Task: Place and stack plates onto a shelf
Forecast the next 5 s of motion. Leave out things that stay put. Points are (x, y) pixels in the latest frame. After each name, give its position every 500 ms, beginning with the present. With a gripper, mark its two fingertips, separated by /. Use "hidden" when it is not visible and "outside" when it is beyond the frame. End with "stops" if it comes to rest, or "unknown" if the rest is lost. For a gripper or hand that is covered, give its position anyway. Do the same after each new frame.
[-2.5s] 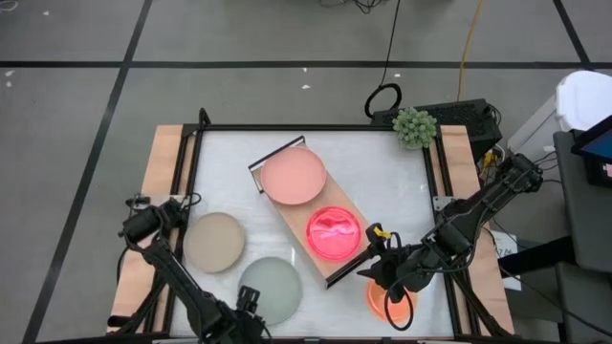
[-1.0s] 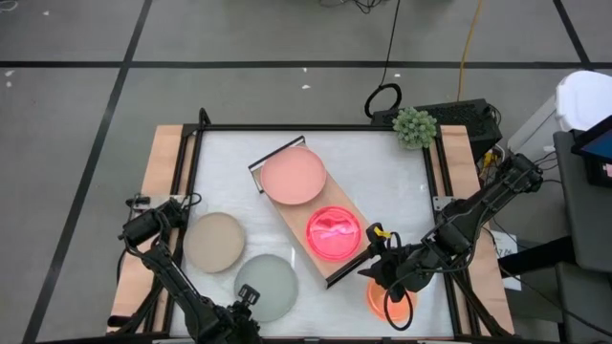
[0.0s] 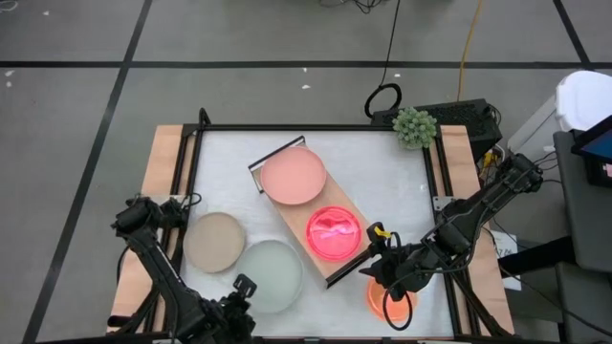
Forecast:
pale green plate: (269, 276) (284, 258) (298, 240) (303, 198) (300, 173) (296, 170) (292, 170) (291, 171) (292, 173) stops
robot's left gripper: (249, 304)/(249, 304) (262, 292)/(262, 292) (275, 269)/(275, 269) (279, 228)/(279, 228) (282, 199)/(282, 200) (277, 199)/(277, 200) (279, 195)/(279, 197) (286, 197)/(285, 199) (289, 193)/(288, 205) (287, 198)/(287, 212) (288, 223)/(288, 238)
robot's right gripper: (358, 269)/(355, 258) (362, 266)/(359, 255) (373, 266)/(369, 255) (374, 265)/(370, 254) (374, 265)/(370, 254) (375, 265)/(371, 254) (375, 265)/(371, 254) (375, 265)/(371, 254) (375, 265)/(371, 254) (375, 265)/(371, 254) (382, 281)/(378, 269)

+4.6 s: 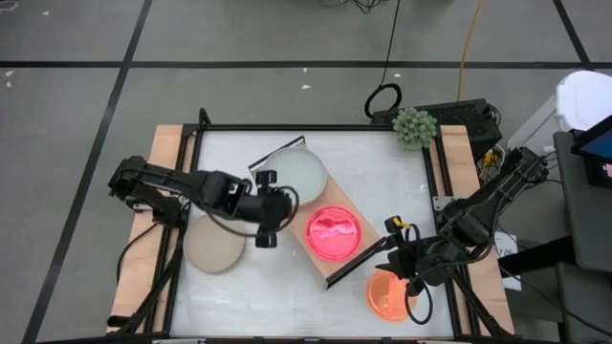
translucent orange plate: (391, 294) (391, 294) (391, 294) (391, 294) (391, 294) (391, 294) (394, 290) (396, 288) (395, 290) (394, 287) (398, 279)
robot's left gripper: (287, 202)/(287, 216) (289, 229)/(288, 244) (292, 242)/(291, 257) (292, 242)/(291, 256) (292, 242)/(291, 256) (293, 237)/(293, 252) stops
robot's right gripper: (375, 265)/(371, 254) (387, 287)/(383, 275) (407, 314)/(402, 302) (414, 319)/(410, 308) (418, 318)/(414, 308) (417, 313)/(413, 308) (414, 311)/(413, 309) (414, 311)/(414, 311) (413, 311)/(413, 311) (412, 308)/(412, 308) (415, 300)/(415, 300)

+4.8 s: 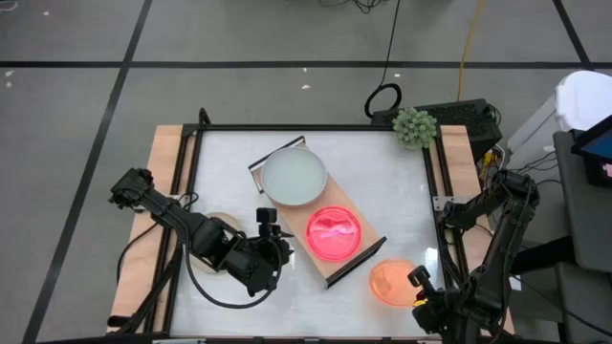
translucent orange plate: (395, 283) (402, 274) (406, 278) (397, 262) (377, 247) (353, 237) (334, 230) stops
robot's left gripper: (294, 235)/(294, 249) (290, 237)/(290, 251) (287, 243)/(287, 256) (286, 243)/(286, 257) (286, 244)/(286, 257) (286, 244)/(286, 257) (285, 243)/(286, 257) (285, 243)/(286, 257) (285, 243)/(286, 257) (265, 252)/(266, 265) (243, 256)/(244, 265)
robot's right gripper: (413, 302)/(413, 302) (418, 295)/(418, 295) (427, 301)/(427, 301) (422, 289)/(422, 289) (394, 260)/(394, 260) (365, 246)/(365, 246) (353, 245)/(353, 245) (351, 251)/(350, 249) (350, 257)/(346, 249) (364, 267)/(362, 259) (372, 276)/(369, 268)

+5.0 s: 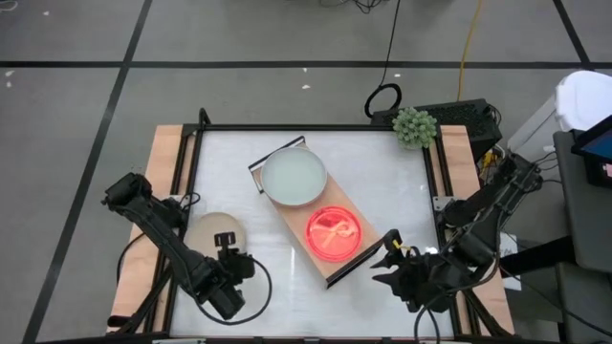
beige plate: (214, 242) (214, 242) (214, 242) (214, 242) (216, 242) (221, 240) (226, 236) (237, 230) (248, 226) (257, 224) (274, 206)
robot's left gripper: (243, 256)/(244, 265) (231, 249)/(233, 255) (227, 257)/(232, 265) (224, 254)/(234, 265) (230, 262)/(235, 270) (232, 263)/(233, 263) (233, 263)/(233, 263) (237, 260)/(237, 261) (244, 255)/(244, 255) (247, 257)/(246, 258) (257, 240)/(257, 241)

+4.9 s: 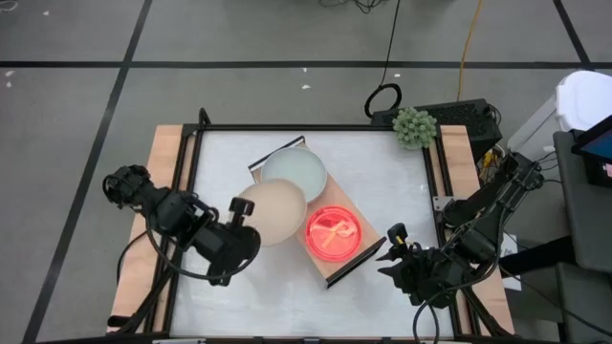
beige plate: (271, 212) (289, 181) (291, 167) (292, 169) (293, 171) stops
robot's left gripper: (254, 246)/(254, 247) (267, 212)/(267, 213) (271, 197)/(271, 197) (279, 194)/(279, 195) (278, 195)/(277, 196) (285, 195)/(284, 198) (290, 190)/(289, 201) (294, 193)/(294, 207) (292, 200)/(292, 214) (274, 203)/(274, 208) (255, 201)/(255, 204)
robot's right gripper: (378, 269)/(375, 260) (378, 269)/(375, 260) (377, 267)/(375, 259) (376, 265)/(374, 257) (376, 265)/(374, 257) (376, 265)/(374, 257) (376, 265)/(374, 257) (375, 261)/(373, 253) (381, 243)/(381, 243) (394, 227)/(394, 227) (395, 220)/(395, 220)

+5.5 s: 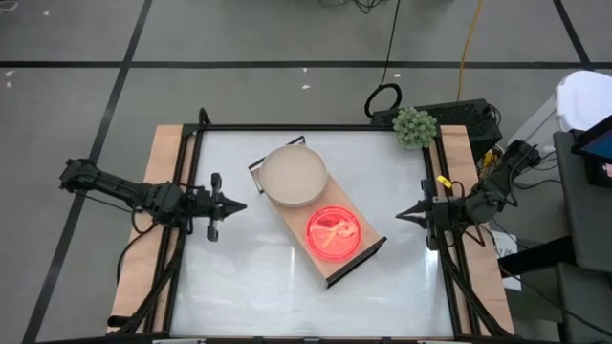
robot's right gripper: (395, 218)/(395, 218) (397, 220)/(397, 220) (393, 225)/(393, 225) (386, 224)/(386, 224) (382, 219)/(382, 219) (381, 218)/(381, 218) (384, 215)/(384, 215) (384, 210)/(384, 210) stops

